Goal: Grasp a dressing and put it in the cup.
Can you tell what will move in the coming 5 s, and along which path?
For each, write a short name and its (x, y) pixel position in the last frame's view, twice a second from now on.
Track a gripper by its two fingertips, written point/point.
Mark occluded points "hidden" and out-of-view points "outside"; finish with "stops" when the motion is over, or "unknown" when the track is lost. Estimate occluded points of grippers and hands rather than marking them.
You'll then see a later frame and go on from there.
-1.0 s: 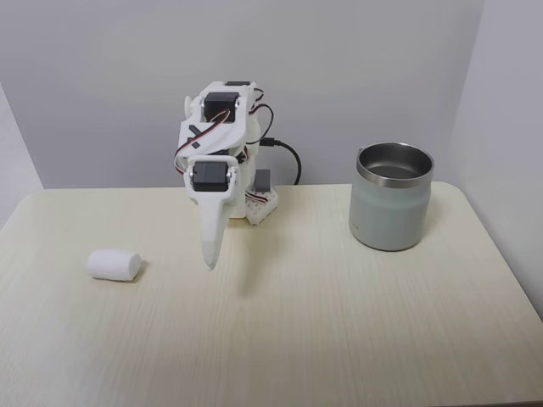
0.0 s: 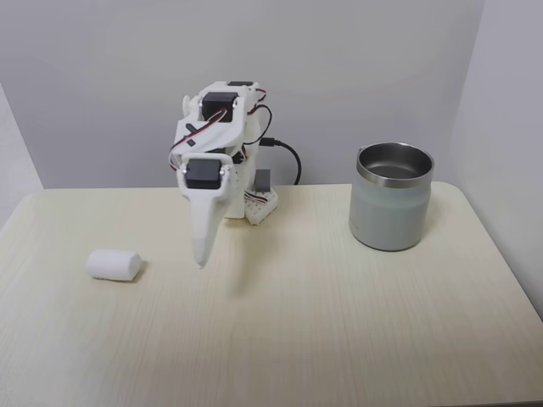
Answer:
white gauze roll: (114, 265) (114, 265) (114, 265) (114, 265) (114, 265) (114, 263) (114, 259) (110, 219) (143, 162) (265, 150) (368, 141)
white robot gripper: (201, 267)/(202, 262) (181, 204)/(182, 200) (146, 156)/(151, 153) (113, 201)/(129, 185) (94, 248)/(116, 224) (98, 269)/(116, 245) (111, 272)/(120, 251) (108, 234)/(117, 214) (142, 178)/(149, 160) (274, 157)/(262, 150) (385, 139)/(355, 146)

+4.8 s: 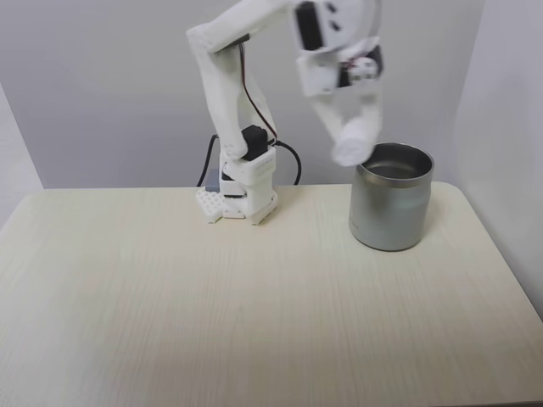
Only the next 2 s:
white gauze roll: (355, 142) (388, 138) hidden hidden hidden
white robot gripper: (373, 141)/(341, 145) (401, 137)/(376, 148) (409, 128)/(377, 141) (417, 120)/(378, 135) (422, 115)/(379, 131)

